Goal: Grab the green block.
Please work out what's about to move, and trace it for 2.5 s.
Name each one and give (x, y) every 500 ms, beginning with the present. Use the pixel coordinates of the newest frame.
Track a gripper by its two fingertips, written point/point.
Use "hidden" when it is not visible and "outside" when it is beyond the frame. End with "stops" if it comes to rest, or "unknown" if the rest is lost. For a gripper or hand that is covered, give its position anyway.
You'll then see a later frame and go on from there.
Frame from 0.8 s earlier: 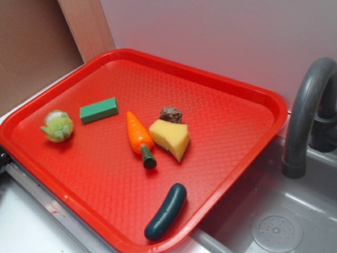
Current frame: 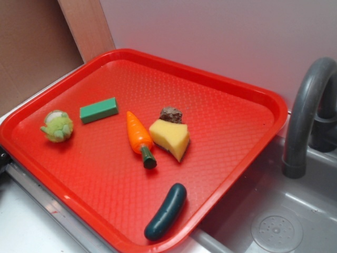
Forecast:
robot's right gripper: outside outside/(5, 47) (41, 66)/(47, 82) (66, 94)/(73, 111) (73, 102)/(82, 120) (77, 106)/(83, 120)

